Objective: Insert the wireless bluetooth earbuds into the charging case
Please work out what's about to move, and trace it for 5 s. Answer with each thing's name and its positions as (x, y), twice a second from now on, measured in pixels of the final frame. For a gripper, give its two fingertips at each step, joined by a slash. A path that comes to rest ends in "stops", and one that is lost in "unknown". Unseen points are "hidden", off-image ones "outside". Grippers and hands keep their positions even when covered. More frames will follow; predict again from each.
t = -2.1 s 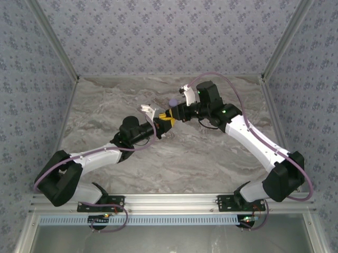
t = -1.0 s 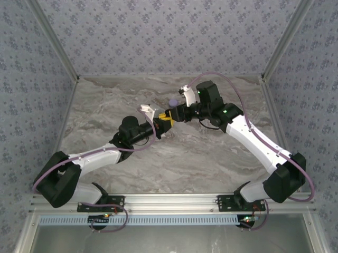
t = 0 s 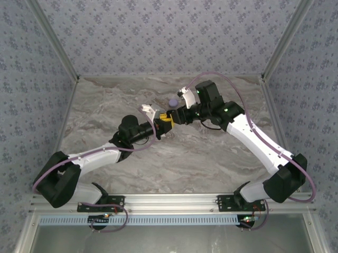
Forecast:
black charging case: (171, 113) (171, 113) (171, 113) (171, 113) (171, 112) (171, 112) (172, 112) (174, 112) (176, 113) stops
black earbud: (169, 112) (169, 112) (169, 112) (169, 112) (169, 112) (169, 111) (170, 111) (172, 111) (174, 111) stops
robot's right gripper: (171, 117)/(175, 114) (170, 117)/(175, 114) (170, 115)/(176, 112) (178, 110)/(181, 108) (178, 113)/(179, 112) (174, 116)/(176, 115) (173, 117)/(175, 116) (173, 115)/(175, 113) (188, 109)/(190, 109) (184, 111)/(185, 111) (181, 110)/(182, 109)

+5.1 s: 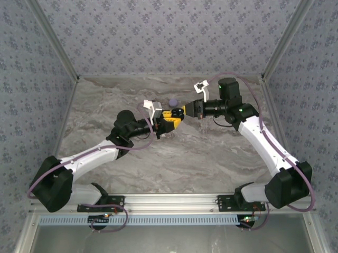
black charging case: (178, 113) (178, 114) (178, 116) (173, 110) (169, 114) (171, 118) (172, 120) stops
robot's left gripper: (179, 116)/(180, 119) (179, 116)/(180, 119) (178, 117)/(180, 119) (172, 112)/(174, 113) (168, 116)/(171, 116) (171, 120)/(174, 120) (172, 122)/(176, 121) (170, 122)/(178, 120) (157, 115)/(167, 114) (127, 116)/(139, 115) (102, 122)/(119, 119)
robot's right gripper: (181, 109)/(182, 109) (181, 110)/(182, 109) (182, 110)/(183, 110) (193, 110)/(195, 110) (197, 113)/(200, 113) (198, 115)/(201, 115) (198, 117)/(201, 117) (198, 117)/(201, 117) (206, 117)/(210, 117) (219, 119)/(227, 120) (232, 126)/(245, 129)

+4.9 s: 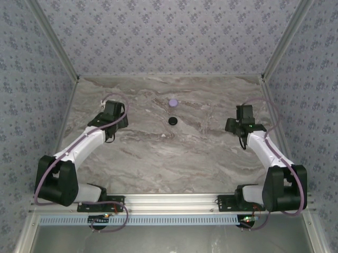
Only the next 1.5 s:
robot's left gripper: (105, 121)/(121, 118) (98, 120)/(117, 119) (101, 120)/(119, 120) (97, 120)/(115, 119)
robot's right gripper: (230, 125)/(242, 128) (235, 129)/(249, 133) (234, 123)/(248, 126) (233, 119)/(246, 121)

